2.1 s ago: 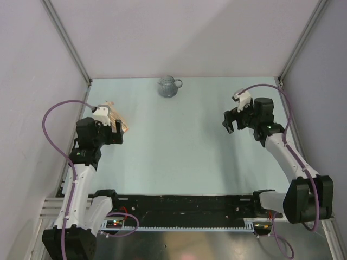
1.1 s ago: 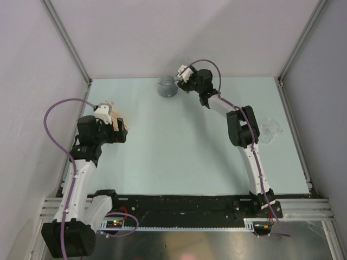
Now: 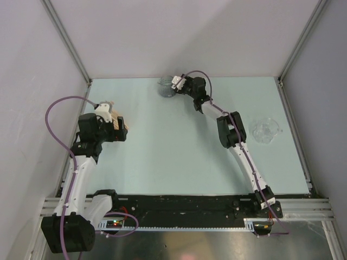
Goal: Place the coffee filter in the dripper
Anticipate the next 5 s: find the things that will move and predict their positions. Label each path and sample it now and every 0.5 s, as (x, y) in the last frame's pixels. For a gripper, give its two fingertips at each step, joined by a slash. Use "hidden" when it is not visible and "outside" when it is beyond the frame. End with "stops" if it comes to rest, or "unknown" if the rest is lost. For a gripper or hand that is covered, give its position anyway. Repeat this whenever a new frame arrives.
grey glass carafe: (169, 87) (169, 88) (174, 94) (189, 112) (193, 129) (190, 137) (189, 142) stops
robot's left gripper: (108, 130)/(126, 130) (108, 130)/(126, 131) (108, 130)/(126, 130) (107, 129)/(125, 130) (106, 127)/(124, 128) (104, 129)/(123, 130) (104, 129)/(123, 130) (104, 129)/(123, 130) (107, 130)/(126, 133) (114, 131)/(131, 136) (118, 128)/(134, 134)
robot's right gripper: (177, 85)/(182, 77) (177, 80)/(178, 78) (181, 85)/(182, 84) (200, 105)/(201, 103) (207, 123)/(208, 122) (201, 130)/(202, 129) (200, 145)/(205, 136) (200, 150)/(208, 137) (213, 143)/(223, 126) (261, 135)/(272, 122) (279, 142)/(288, 130)

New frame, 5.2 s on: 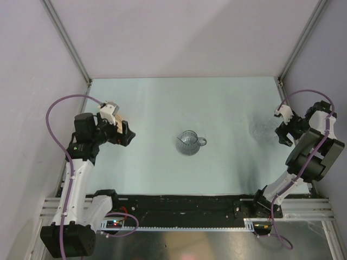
clear coffee dripper: (265, 131) (261, 128) (257, 127) (253, 125) (233, 125) (202, 129) (191, 132) stops
robot's left gripper: (118, 128)/(134, 134) (118, 128)/(134, 135) (117, 128)/(133, 135) (117, 128)/(133, 134) (118, 128)/(134, 135) (121, 128)/(136, 135) (126, 129)/(141, 138) stops
robot's right gripper: (280, 142)/(288, 129) (274, 136)/(280, 125) (270, 135)/(272, 129) (268, 134)/(269, 132) (244, 128)/(244, 126) (215, 131)/(214, 129) (204, 132)/(203, 130) stops

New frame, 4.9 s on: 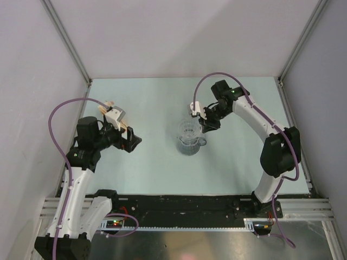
robot's left gripper: (126, 130)/(141, 139) (126, 130)/(141, 139) (114, 125)/(132, 130) (97, 116)/(113, 117) (99, 119)/(106, 120) (107, 116)/(109, 117) (113, 121)/(114, 122) (113, 128)/(113, 130) (111, 123)/(111, 125) (111, 123)/(110, 125) (111, 120)/(111, 124)
robot's right gripper: (202, 132)/(202, 130) (203, 136)/(201, 125) (207, 135)/(205, 119) (215, 132)/(220, 115) (215, 138)/(223, 125) (214, 138)/(222, 125) (214, 138)/(222, 125) (213, 138)/(221, 125) stops

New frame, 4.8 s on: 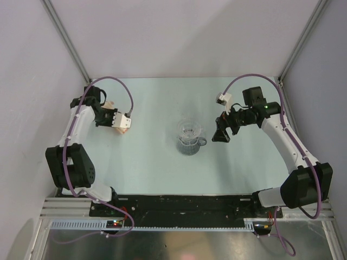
white paper coffee filter: (115, 116) (115, 116) (115, 116) (115, 116) (116, 117) (123, 118) (137, 122) (157, 134) (159, 142) (160, 135) (164, 120)
robot's left gripper: (111, 120)/(110, 124) (113, 120)/(112, 124) (114, 122)/(113, 124) (114, 122)/(114, 122) (114, 119)/(114, 119) (117, 115)/(117, 115) (130, 115)/(130, 115) (148, 128)/(148, 128) (152, 133)/(152, 133) (146, 118)/(154, 138) (134, 120)/(144, 144)
robot's right gripper: (213, 139)/(220, 128) (213, 140)/(220, 128) (213, 140)/(220, 129) (213, 140)/(220, 129) (213, 141)/(220, 129) (213, 140)/(220, 128) (210, 134)/(216, 120) (186, 144)/(187, 126) (167, 148)/(166, 139) (168, 131)/(168, 131) (181, 109)/(181, 109)

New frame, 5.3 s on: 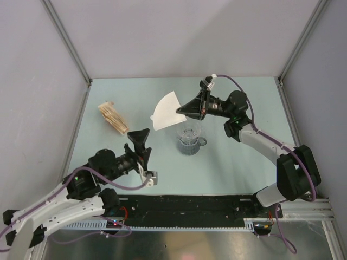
white paper coffee filter: (167, 112) (164, 121) (165, 128) (167, 133) (170, 137) (178, 142) (181, 143) (180, 134) (181, 136) (182, 141) (181, 144)
robot's left gripper: (151, 130)/(152, 147) (154, 125)/(157, 136) (156, 133)/(156, 133) (151, 129)/(151, 129) (159, 137)/(159, 137) (168, 141)/(168, 141) (173, 142)/(173, 142) (167, 130)/(169, 144) (155, 129)/(156, 140) (165, 134)/(165, 141) (166, 138)/(166, 142)
robot's right gripper: (177, 111)/(177, 111) (172, 117)/(172, 117) (171, 126)/(171, 126) (210, 96)/(211, 96) (218, 134)/(222, 112) (190, 155)/(187, 131) (183, 143)/(182, 130) (177, 136)/(177, 136) (179, 130)/(179, 130) (179, 138)/(179, 138) (179, 140)/(179, 140)

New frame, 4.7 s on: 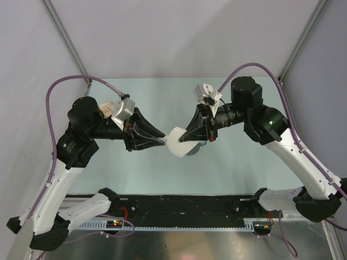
white paper coffee filter: (182, 142) (181, 144) (181, 147) (180, 147) (179, 146) (179, 145) (179, 145) (178, 142) (175, 135) (179, 138) (177, 137)
robot's left gripper: (166, 136)/(165, 142) (167, 139)/(166, 141) (166, 141)/(166, 141) (167, 143)/(167, 143) (169, 137)/(168, 142) (170, 137)/(170, 140) (170, 139)/(170, 144) (170, 135)/(170, 135) (166, 131)/(166, 131) (168, 123)/(170, 134) (172, 124)/(173, 132)
robot's right gripper: (179, 139)/(179, 139) (179, 141)/(179, 141) (178, 145)/(178, 145) (176, 144)/(176, 144) (175, 142)/(175, 142) (174, 141)/(174, 141) (174, 141)/(174, 141) (174, 141)/(174, 141) (184, 134)/(183, 130) (182, 133)/(182, 133) (181, 133)/(181, 133)

